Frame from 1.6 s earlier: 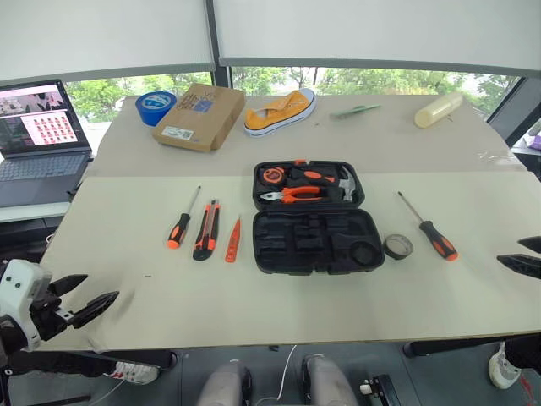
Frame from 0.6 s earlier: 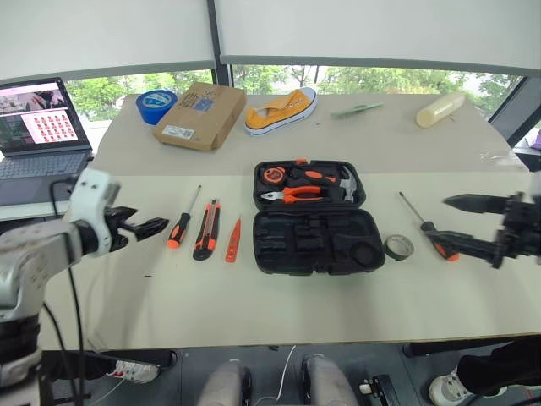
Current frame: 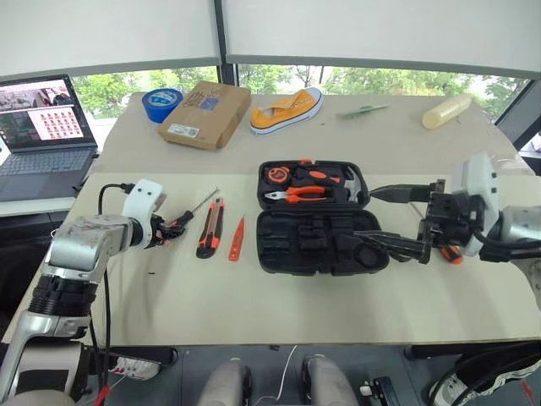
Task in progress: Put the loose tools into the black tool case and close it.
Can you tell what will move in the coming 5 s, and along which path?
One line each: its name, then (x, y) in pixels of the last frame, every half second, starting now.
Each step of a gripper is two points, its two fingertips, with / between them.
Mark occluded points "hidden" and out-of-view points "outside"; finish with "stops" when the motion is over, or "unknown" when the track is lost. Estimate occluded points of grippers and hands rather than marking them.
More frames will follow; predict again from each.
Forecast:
black and orange screwdriver: (188, 218) (233, 218) (279, 217) (306, 216) (307, 219) stops
black and orange screwdriver: (436, 233) (437, 233) (439, 233) (440, 233) (440, 233) (440, 233) (438, 231) (436, 230) (436, 230) (434, 231) (391, 229)
left gripper: (175, 227)/(185, 230) (219, 222)/(225, 227) (262, 218)/(264, 225) (291, 214)/(291, 223) (304, 216)/(302, 221) (306, 215)/(303, 220) (290, 198)/(288, 215) (273, 188)/(273, 219) (273, 214)/(275, 257) (266, 215)/(270, 257) (263, 213)/(267, 255)
right gripper: (368, 193)/(353, 233) (387, 199)/(368, 236) (406, 205)/(383, 238) (417, 208)/(392, 240) (417, 209)/(391, 239) (417, 209)/(391, 239) (448, 227)/(417, 250) (475, 244)/(440, 258) (462, 242)/(433, 250) (455, 247)/(438, 251) (413, 233)/(402, 244)

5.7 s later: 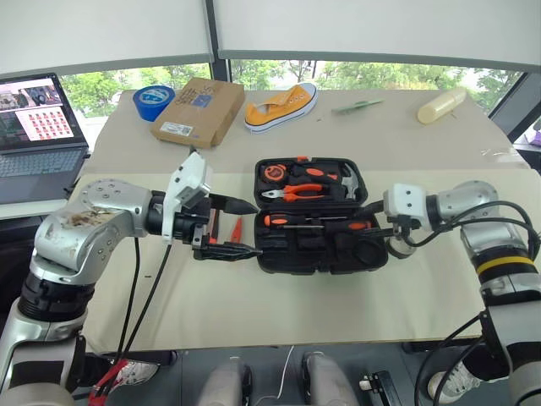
orange voltage tester pen: (235, 239) (234, 240) (232, 240) (232, 240) (237, 239) (237, 239) (236, 239) (240, 238) (237, 235) (229, 230) (245, 217)
left gripper: (259, 211)/(263, 252) (255, 208)/(260, 247) (252, 205)/(258, 244) (230, 212)/(241, 247) (163, 241)/(185, 267) (184, 231)/(206, 243) (226, 217)/(245, 225) (234, 225)/(254, 236) (236, 229)/(250, 237) (225, 225)/(235, 232) (237, 213)/(243, 221)
right gripper: (353, 212)/(352, 234) (336, 215)/(335, 231) (322, 222)/(321, 228) (334, 200)/(327, 210) (343, 193)/(337, 221) (339, 204)/(333, 242) (336, 209)/(326, 245) (337, 209)/(323, 245) (340, 210)/(325, 245) (349, 210)/(332, 245) (360, 214)/(343, 247)

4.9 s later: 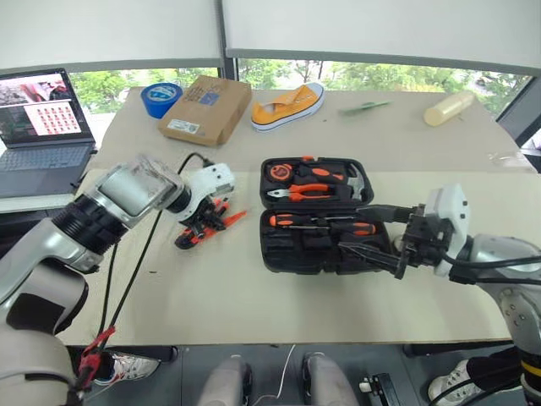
orange voltage tester pen: (221, 225) (286, 222) (300, 233) stops
left gripper: (216, 222)/(224, 228) (275, 217)/(279, 227) (289, 229)/(292, 238) (287, 228)/(294, 243) (292, 209)/(294, 221) (302, 219)/(301, 225) (306, 231)/(304, 235) (305, 231)/(304, 235) (298, 229)/(296, 233) (290, 228)/(288, 232) (293, 229)/(291, 233)
right gripper: (355, 211)/(338, 244) (369, 219)/(350, 251) (372, 221)/(351, 251) (373, 222)/(350, 251) (373, 223)/(350, 253) (375, 220)/(353, 250) (375, 219)/(353, 248) (376, 218)/(353, 246) (376, 217)/(352, 245) (372, 218)/(349, 245) (366, 221)/(345, 248)

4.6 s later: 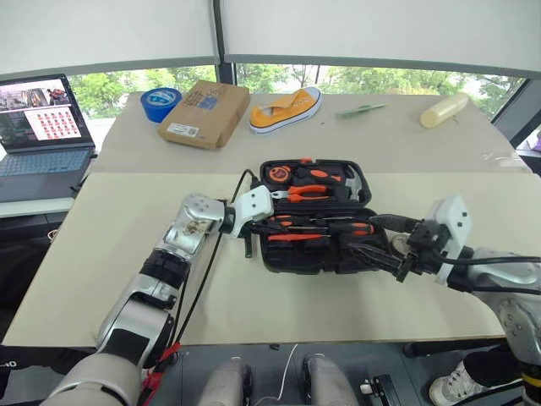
left gripper: (288, 228)/(287, 232) (294, 230)/(292, 234) (290, 232)/(288, 236) (289, 233)/(287, 237) (286, 234)/(285, 239) (283, 237)/(281, 241) (292, 238)/(290, 242) (299, 235)/(297, 239) (298, 241)/(297, 245) (298, 241)/(297, 245) (301, 236)/(300, 240)
right gripper: (368, 219)/(347, 245) (366, 221)/(345, 249) (364, 222)/(344, 250) (364, 222)/(343, 250) (364, 223)/(343, 251) (364, 226)/(343, 253) (363, 227)/(342, 255) (363, 229)/(341, 256) stops

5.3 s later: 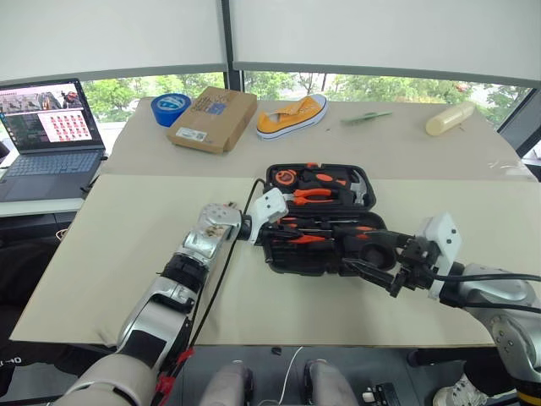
orange and black utility knife: (209, 227) (208, 226) (207, 226) (214, 216) (231, 197) (279, 204) (311, 250) (313, 256) stops
left gripper: (303, 233)/(302, 237) (246, 223)/(253, 236) (174, 211)/(193, 235) (183, 202)/(200, 226) (216, 191)/(226, 211) (267, 198)/(272, 219) (292, 243)/(298, 260) (296, 244)/(303, 263) (298, 239)/(297, 248) (303, 247)/(300, 252) (296, 229)/(294, 242)
right gripper: (363, 233)/(341, 260) (351, 223)/(333, 252) (335, 209)/(322, 243) (336, 211)/(323, 246) (350, 221)/(335, 256) (373, 232)/(353, 263) (381, 234)/(357, 262) (381, 229)/(357, 256) (380, 231)/(356, 257) (378, 235)/(355, 260) (401, 244)/(377, 267)

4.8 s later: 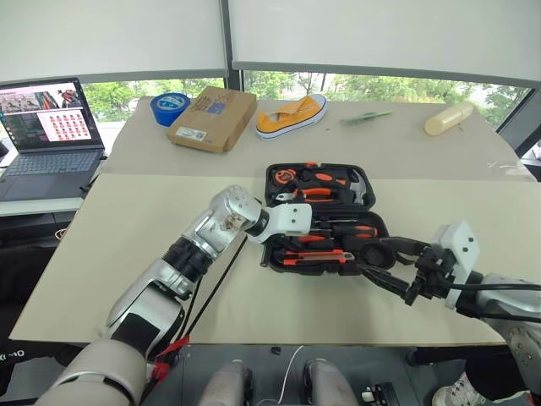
black and orange screwdriver: (309, 222) (304, 222) (304, 222) (304, 222) (304, 222) (304, 222) (304, 222) (304, 222) (304, 222) (304, 231) (303, 247)
black and orange screwdriver: (336, 230) (332, 229) (332, 229) (332, 229) (332, 229) (332, 229) (332, 229) (332, 229) (332, 229) (334, 239) (333, 255)
orange voltage tester pen: (301, 238) (297, 238) (297, 238) (297, 238) (297, 238) (297, 238) (297, 238) (297, 238) (297, 238) (297, 249) (295, 267)
orange and black utility knife: (314, 257) (308, 256) (308, 256) (308, 256) (308, 256) (308, 256) (309, 256) (309, 256) (309, 256) (311, 268) (309, 289)
black electrical tape roll: (408, 252) (400, 247) (399, 246) (404, 245) (409, 245) (417, 244) (395, 248) (372, 252) (371, 252) (376, 263) (376, 283)
black tool case: (326, 221) (320, 219) (320, 219) (320, 219) (320, 219) (321, 219) (321, 219) (322, 218) (322, 218) (322, 228) (321, 245)
left gripper: (303, 248)/(301, 253) (280, 192)/(280, 220) (270, 216)/(270, 258) (269, 215)/(269, 258) (268, 215)/(269, 258) (268, 218)/(268, 259) (267, 220)/(267, 261) (266, 222)/(265, 262) (258, 223)/(258, 232) (258, 246)/(258, 250) (254, 265)/(253, 268)
right gripper: (378, 240)/(357, 266) (447, 252)/(418, 271) (413, 244)/(394, 271) (411, 245)/(395, 264) (409, 247)/(397, 258) (413, 246)/(402, 253) (393, 240)/(383, 260) (374, 234)/(364, 267) (390, 226)/(387, 233) (387, 238)/(387, 243) (389, 257)/(389, 260)

